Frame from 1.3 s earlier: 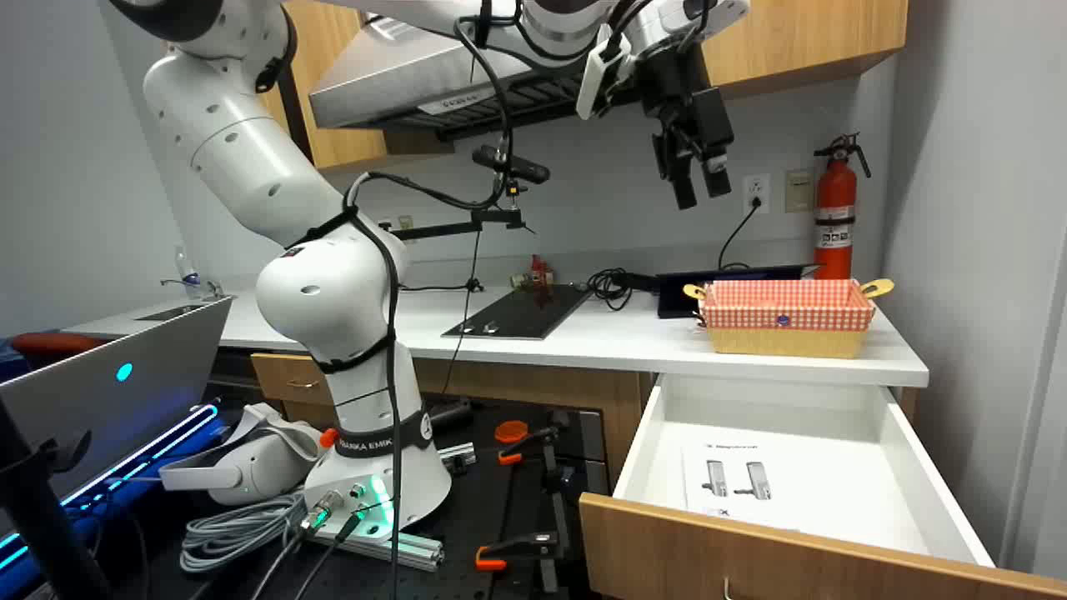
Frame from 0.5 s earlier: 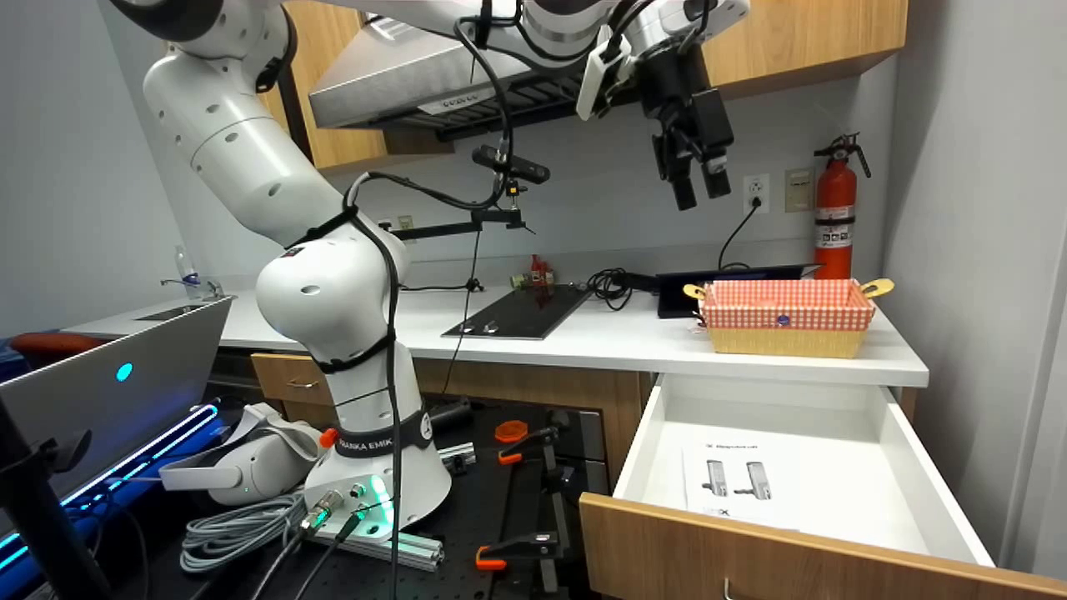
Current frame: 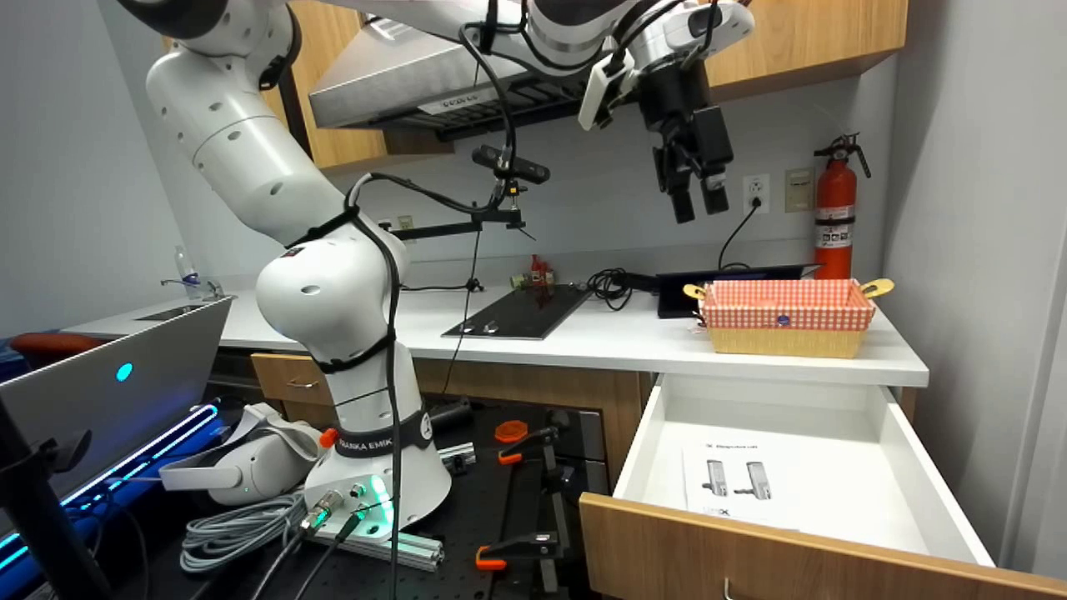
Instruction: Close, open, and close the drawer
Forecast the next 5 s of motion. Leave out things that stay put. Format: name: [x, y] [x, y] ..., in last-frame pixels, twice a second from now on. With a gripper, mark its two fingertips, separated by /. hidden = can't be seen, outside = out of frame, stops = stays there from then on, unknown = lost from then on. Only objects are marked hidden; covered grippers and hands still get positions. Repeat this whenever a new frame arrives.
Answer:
wooden drawer with silver handle: [794, 503] [794, 503] [794, 503] [794, 503] [794, 503] [794, 503] [793, 496] [789, 469] [782, 430] stops
gripper: [720, 209]/[690, 220] [707, 285]/[682, 282] [719, 387]/[703, 371] [735, 495]/[728, 468] [756, 567]/[755, 554] [770, 578]/[770, 577] [784, 546]/[784, 546] [784, 479]/[784, 479] [759, 400]/[759, 400] [772, 386]/[772, 386] [778, 358]/[778, 358]

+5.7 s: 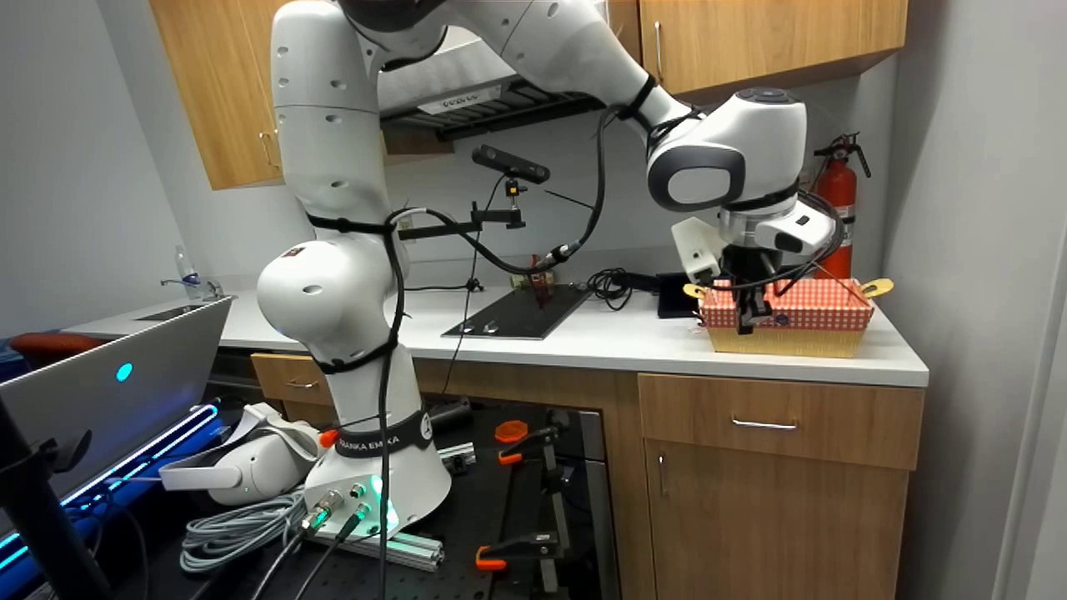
gripper: [745, 333]/[745, 332] [732, 328]/[731, 327] [733, 343]/[727, 334] [735, 363]/[715, 333] [731, 395]/[710, 358] [726, 427]/[712, 389] [730, 453]/[723, 413] [744, 464]/[746, 419] [737, 445]/[738, 402] [740, 445]/[741, 402] [738, 457]/[737, 415]

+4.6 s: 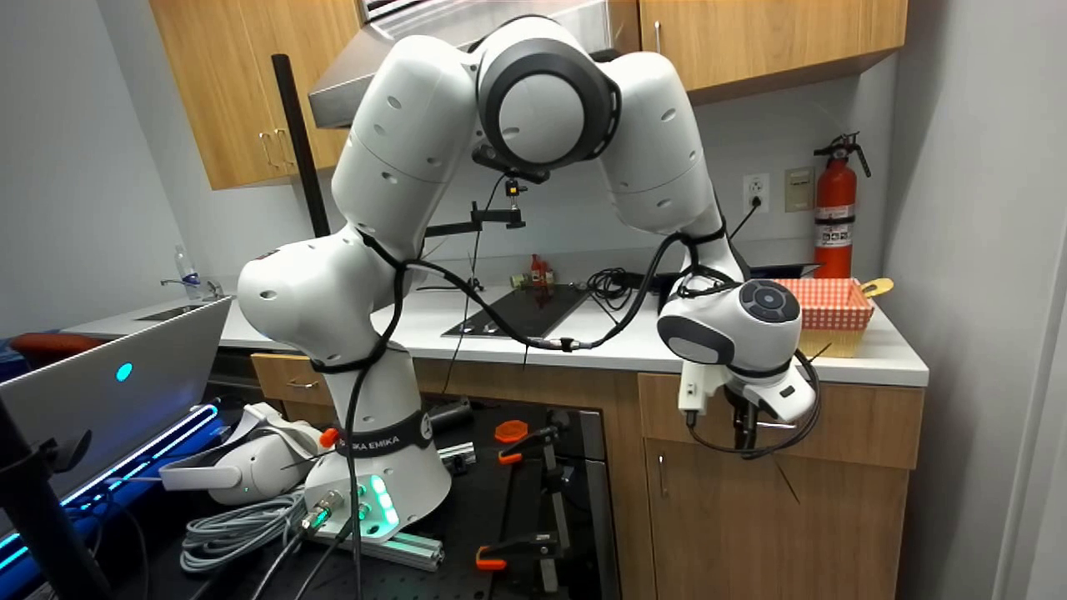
wooden drawer with silver handle: [780, 422] [780, 422] [780, 422] [780, 425] [782, 430] [783, 439] stops
gripper: [740, 447]/[741, 404] [740, 459]/[738, 416] [753, 470]/[746, 427] [764, 477]/[756, 434] [770, 492]/[761, 447] [763, 510]/[759, 463] [762, 500]/[762, 451] [784, 468]/[784, 417] [793, 417]/[789, 369] [771, 406]/[765, 361] [768, 408]/[762, 365]

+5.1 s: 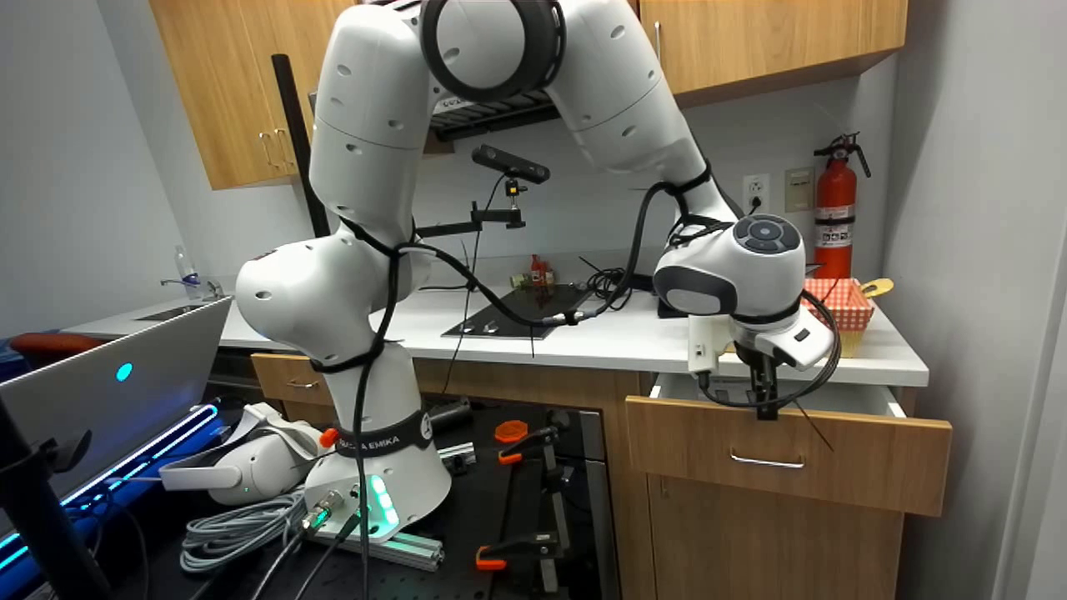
gripper: [764, 412]/[758, 370] [749, 439]/[747, 412] [748, 439]/[747, 421] [753, 447]/[749, 426] [772, 436]/[758, 396] [784, 421]/[765, 380] [803, 393]/[786, 364] [773, 389]/[770, 383] [754, 399]/[754, 399] [755, 408]/[755, 408] [752, 417]/[752, 416]

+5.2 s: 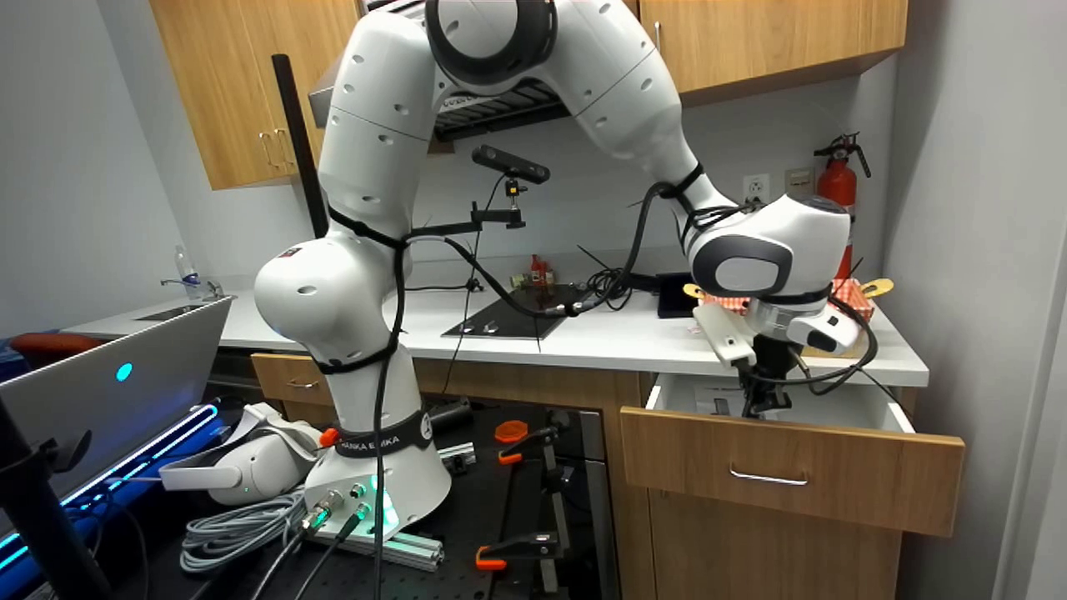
wooden drawer with silver handle: [785, 452] [787, 460] [789, 474] [792, 487] [792, 487] [792, 487] [792, 487] [792, 486] [791, 484] [790, 482] [788, 468]
gripper: [750, 420]/[750, 420] [749, 430]/[749, 430] [750, 450]/[750, 450] [740, 478]/[739, 478] [742, 496]/[741, 495] [747, 483]/[747, 483] [719, 489]/[719, 489] [703, 491]/[703, 491] [710, 498]/[710, 497] [718, 487]/[718, 487] [723, 465]/[723, 464]

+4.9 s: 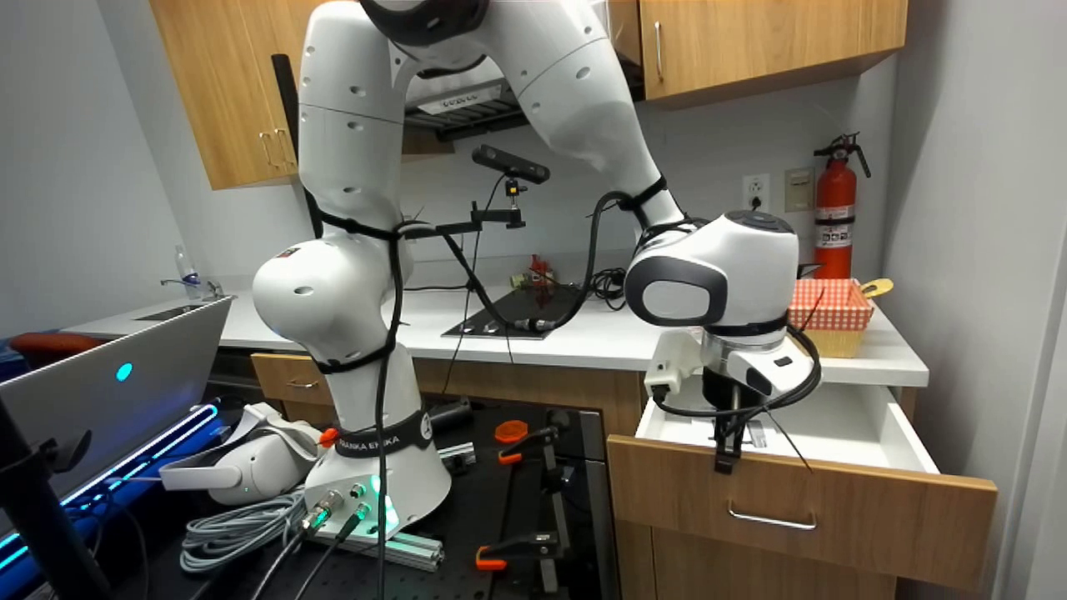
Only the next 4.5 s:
wooden drawer with silver handle: [789, 473] [783, 437] [779, 418] stops
gripper: [723, 470]/[723, 470] [724, 411]/[724, 411] [733, 388]/[733, 388] [751, 386]/[751, 386] [763, 361]/[763, 360] [764, 340]/[764, 339] [751, 323]/[751, 322] [739, 315]/[732, 304] [734, 308]/[713, 275] [724, 294]/[700, 253]

